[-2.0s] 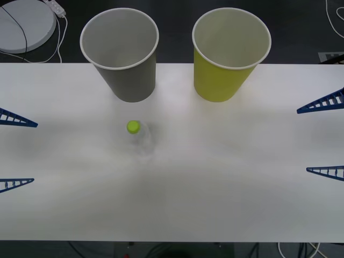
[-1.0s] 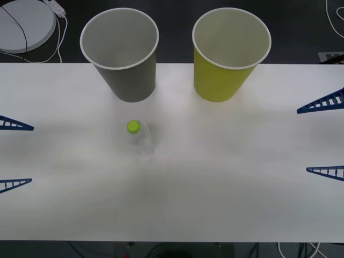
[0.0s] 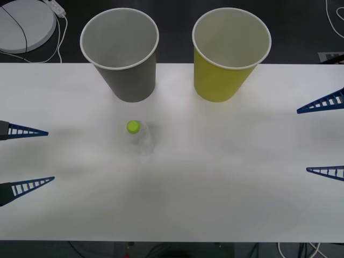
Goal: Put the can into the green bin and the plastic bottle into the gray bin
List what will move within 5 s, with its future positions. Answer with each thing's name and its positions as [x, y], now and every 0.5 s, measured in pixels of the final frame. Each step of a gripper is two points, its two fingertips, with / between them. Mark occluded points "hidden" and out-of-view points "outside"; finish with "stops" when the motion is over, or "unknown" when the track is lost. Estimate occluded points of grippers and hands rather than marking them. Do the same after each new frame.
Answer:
robot's left gripper: [54, 177]/[49, 136] [77, 173]/[67, 136] [95, 170]/[83, 135] [112, 165]/[98, 131] [127, 160]/[112, 128] [138, 155]/[122, 124] [150, 150]/[132, 120] [154, 148]/[136, 119] [156, 148]/[138, 119] [153, 142]/[141, 124] [148, 134]/[146, 131]

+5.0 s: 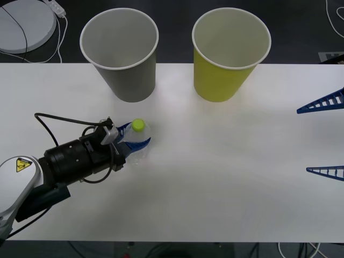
clear plastic bottle with green cap: [137, 141] [134, 139] [126, 134] [113, 125] [101, 119] [90, 116] [65, 111] [42, 103] [32, 89] [26, 76] [14, 57]
robot's left gripper: [148, 134]/[146, 131] [146, 133]/[144, 129] [138, 129]/[136, 125] [123, 117]/[121, 114] [111, 111]/[108, 108] [103, 108]/[99, 105] [78, 106]/[74, 102] [55, 98]/[51, 94] [49, 82]/[45, 78] [44, 71]/[41, 67] [30, 51]/[28, 47]

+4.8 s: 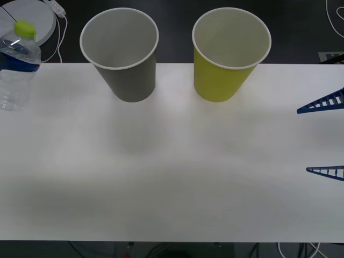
clear plastic bottle with green cap: [17, 67] [11, 44] [18, 26] [27, 14] [51, 11] [74, 8] [96, 8] [105, 11] [119, 29] [128, 45] [130, 51]
robot's left gripper: [36, 62]/[33, 58] [29, 39]/[27, 35] [39, 21]/[37, 17] [48, 8]/[45, 4] [69, 5]/[67, 2] [97, 2]/outside [117, 2]/outside [124, 4]/[121, 0] [129, 13]/outside [130, 16]/outside [121, 15]/outside

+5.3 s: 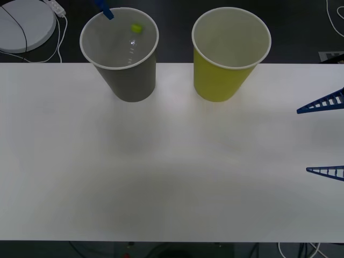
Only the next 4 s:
robot's left gripper: [110, 17]/outside [93, 27]/outside [80, 47]/[70, 18] [62, 66]/[58, 35] [62, 85]/[58, 51] [61, 111]/[57, 74] [54, 136]/[55, 95] [45, 155]/[47, 109] [39, 166]/[43, 117]

